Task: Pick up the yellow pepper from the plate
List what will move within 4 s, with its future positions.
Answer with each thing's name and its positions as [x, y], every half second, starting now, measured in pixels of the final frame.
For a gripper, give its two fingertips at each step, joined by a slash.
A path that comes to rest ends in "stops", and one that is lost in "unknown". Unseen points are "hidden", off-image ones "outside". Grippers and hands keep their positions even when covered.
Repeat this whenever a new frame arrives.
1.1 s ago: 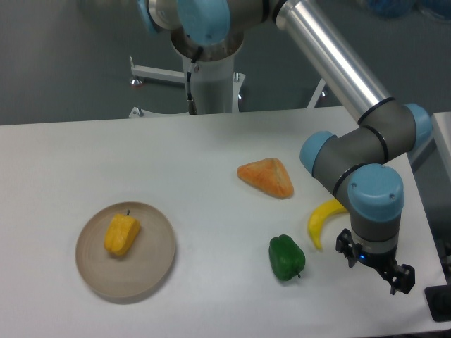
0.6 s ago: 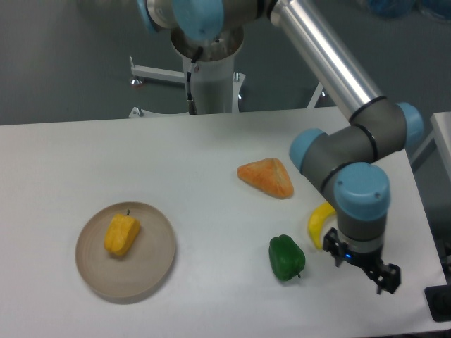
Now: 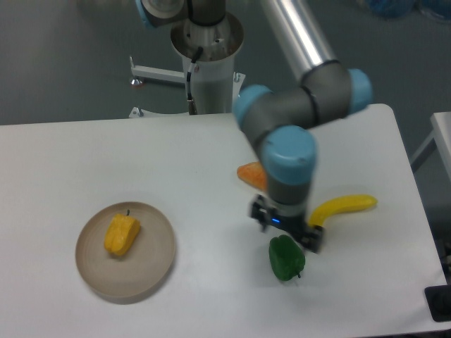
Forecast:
yellow pepper: [122, 234] [122, 234] [122, 234] [122, 234] [122, 234] [122, 234] [125, 236] [150, 241] [213, 241]
gripper: [305, 248]/[268, 228] [209, 228]/[170, 215] [167, 228]/[128, 217] [147, 234]/[111, 222] [136, 230]/[101, 218] [138, 231]/[105, 219] [130, 229]/[118, 224] [154, 235]/[142, 230] [222, 236]/[210, 230]

